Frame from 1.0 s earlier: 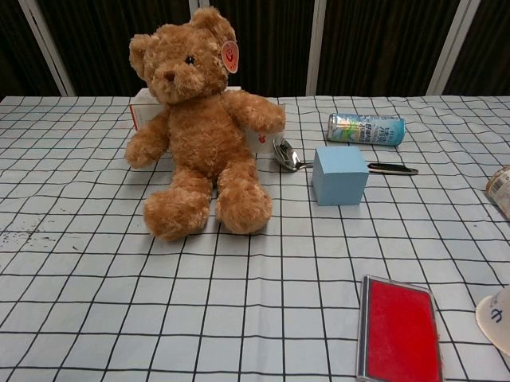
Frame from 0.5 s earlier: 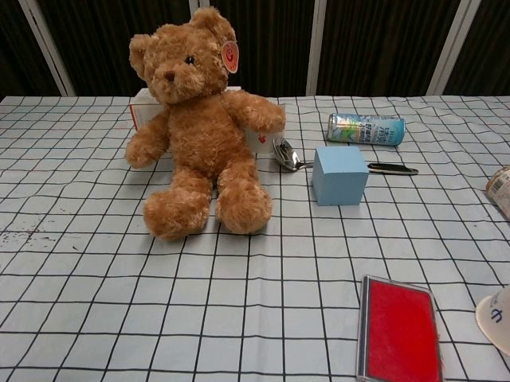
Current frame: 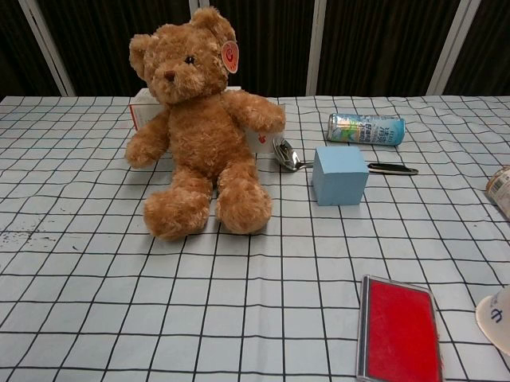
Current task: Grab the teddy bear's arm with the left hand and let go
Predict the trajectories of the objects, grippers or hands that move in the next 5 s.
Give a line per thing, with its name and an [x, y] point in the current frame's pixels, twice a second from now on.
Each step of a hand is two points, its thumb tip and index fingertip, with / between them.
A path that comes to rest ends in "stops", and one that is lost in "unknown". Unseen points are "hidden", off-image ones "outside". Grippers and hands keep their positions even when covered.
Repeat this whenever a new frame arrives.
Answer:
brown teddy bear: [203, 130] [203, 130] [203, 130] [203, 130] [203, 130] [203, 130] [203, 130] [202, 131] [202, 131] [210, 132] [190, 134]
left robot hand with orange thumb: outside outside [53, 145]/[61, 124] [116, 146]/[115, 134] [154, 144]/[139, 134] [156, 131]/[151, 121] [158, 144]/[145, 131] [155, 139]/[147, 129] [153, 131]/[144, 122] [160, 119]/[150, 109] [143, 131]/[133, 120]

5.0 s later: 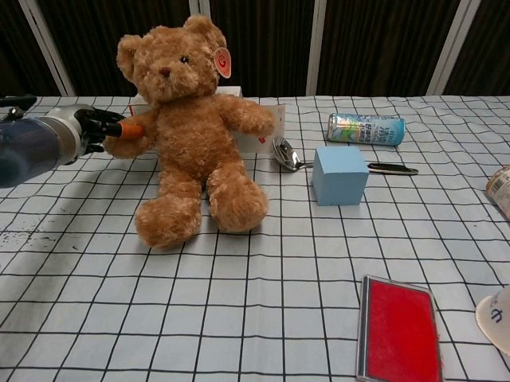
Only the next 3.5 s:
brown teddy bear: [190, 134] [205, 135] [197, 136] [197, 136] [198, 137] [201, 137] [193, 137] [183, 138]
left robot hand with orange thumb: [143, 131]/[133, 120] [159, 119]/[148, 107] [151, 127]/[140, 114] [154, 131]/[143, 116] [152, 127]/[142, 113] [171, 141]/[150, 108] [110, 128]/[89, 96] [9, 118]/[0, 103]

